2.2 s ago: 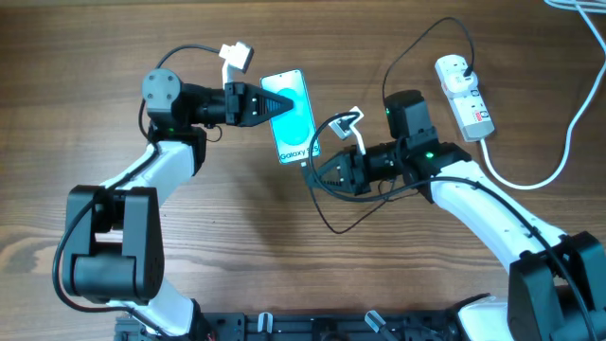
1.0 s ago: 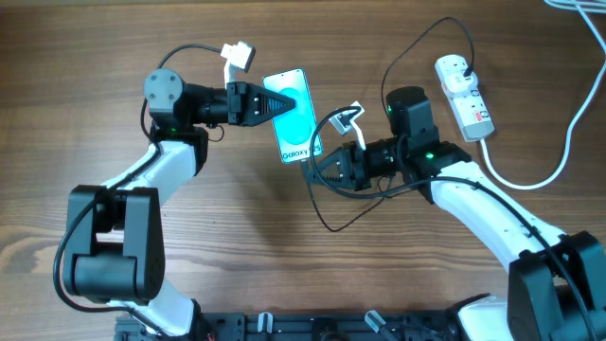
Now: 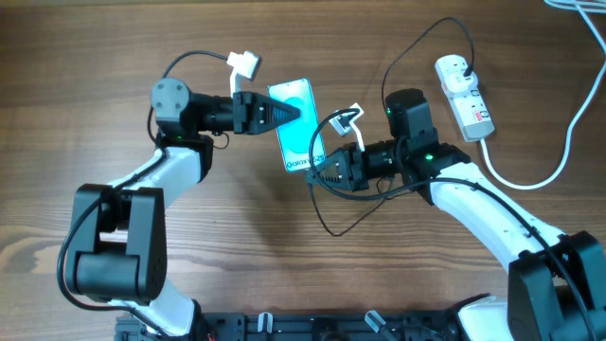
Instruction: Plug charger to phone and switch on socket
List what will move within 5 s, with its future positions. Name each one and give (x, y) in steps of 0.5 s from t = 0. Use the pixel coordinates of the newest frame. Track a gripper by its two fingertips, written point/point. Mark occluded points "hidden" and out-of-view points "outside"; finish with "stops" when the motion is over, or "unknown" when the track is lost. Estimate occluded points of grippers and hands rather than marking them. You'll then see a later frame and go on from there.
phone with turquoise screen: (297, 125) (292, 125) (287, 125) (286, 121) (287, 120) (289, 123) (292, 127) (288, 130) (281, 123) (288, 120) (291, 124)
black charger cable plug: (310, 177) (304, 177) (299, 177) (300, 174) (302, 173) (303, 176) (305, 178) (302, 181) (297, 175) (305, 171) (305, 175)
robot's left gripper: (299, 115)/(299, 115) (278, 110)/(278, 110) (288, 114)/(288, 114) (288, 108)/(288, 108) (288, 110)/(288, 110) (294, 117)/(294, 118) (294, 118)/(294, 118) (288, 123)/(288, 123) (280, 108)/(280, 108) (288, 113)/(288, 113) (293, 113)/(293, 113)

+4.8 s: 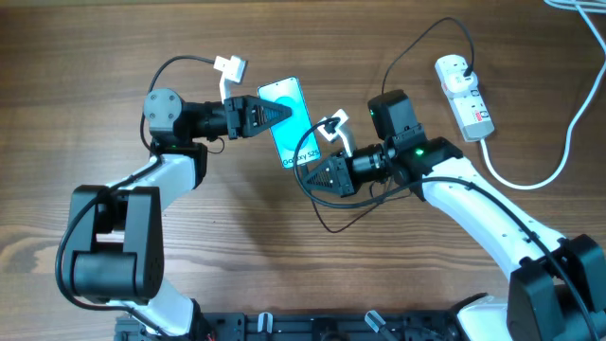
phone with turquoise screen: (289, 122) (294, 128) (299, 135) (304, 142) (332, 127) (325, 142) (323, 149) (327, 154) stops
black charger cable plug: (304, 172) (307, 178) (314, 186) (316, 192) (341, 175) (329, 182) (322, 189) (325, 194) stops
robot's left gripper: (292, 113)/(292, 114) (296, 119)/(296, 119) (302, 126)/(302, 126) (299, 128)/(299, 128) (334, 116)/(335, 116) (323, 138)/(323, 138) (327, 143)/(328, 142) (329, 147)/(333, 145) (327, 149)/(336, 145) (322, 151)/(334, 143) (319, 151)/(331, 142)
robot's right gripper: (302, 180)/(303, 180) (305, 186)/(305, 185) (308, 179)/(313, 175) (317, 172)/(340, 156) (357, 181)/(396, 160) (360, 179)/(401, 160) (355, 178)/(395, 164) (354, 179)/(395, 168) (354, 182)/(394, 174) (366, 171)/(410, 173) (368, 170)/(412, 172)

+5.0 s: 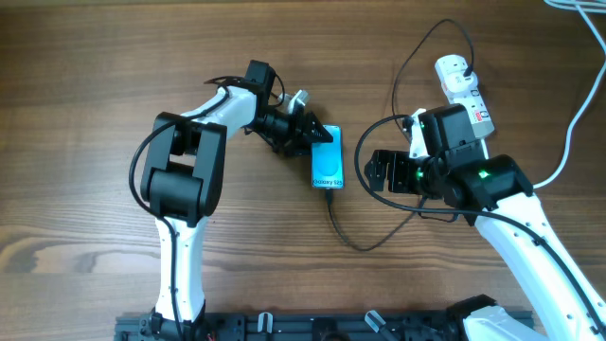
robot's left gripper: (319, 151)/(331, 142) (313, 152)/(325, 141) (308, 152)/(331, 131) (245, 134)/(288, 125) (191, 136)/(248, 130) (124, 156)/(179, 140) (121, 222)/(179, 211) (128, 235)/(181, 219) (118, 175)/(171, 162) (138, 168)/(187, 161) (133, 178)/(182, 167)
robot's right gripper: (367, 170)/(412, 173) (367, 168)/(412, 171) (365, 160)/(410, 163) (365, 160)/(410, 163) (367, 166)/(411, 170) (367, 166)/(411, 171) (366, 162)/(410, 168) (366, 160)/(410, 166) (383, 144)/(429, 152) (463, 103)/(491, 120) (483, 94)/(484, 95)

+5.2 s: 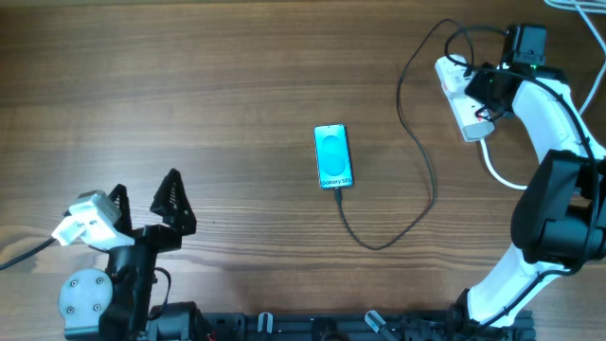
robot's left gripper: (125, 184)/(174, 171) (130, 207)/(178, 188) (133, 212)/(180, 193) (134, 214)/(181, 194) (134, 215)/(181, 195) (134, 215)/(181, 195) (135, 216)/(181, 196) stops
robot's right gripper: (484, 93)/(484, 93) (484, 85)/(484, 85) (479, 92)/(479, 92) (475, 92)/(476, 92) (482, 91)/(483, 91) (477, 89)/(478, 89) (477, 91)/(477, 91) (472, 100)/(472, 100) (507, 83)/(508, 83) (551, 127)/(552, 127) (508, 221)/(568, 246)

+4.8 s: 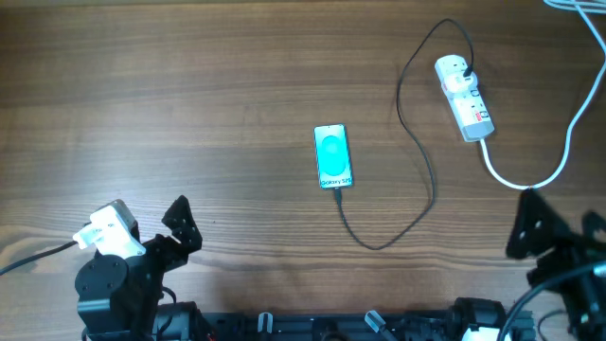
robot's left gripper: (137, 220)/(183, 200) (137, 220)/(183, 200) (137, 220)/(183, 200) (137, 220)/(183, 200) (137, 220)/(183, 200) (137, 220)/(183, 200) (137, 220)/(183, 200) (137, 220)/(183, 200) (145, 195)/(191, 185) (159, 184)/(205, 179) (155, 183)/(204, 179)
robot's right gripper: (524, 193)/(587, 214) (505, 233)/(564, 260) (497, 195)/(563, 209) (451, 180)/(506, 176) (450, 177)/(509, 162) (453, 167)/(502, 164) (454, 171)/(502, 175) stops

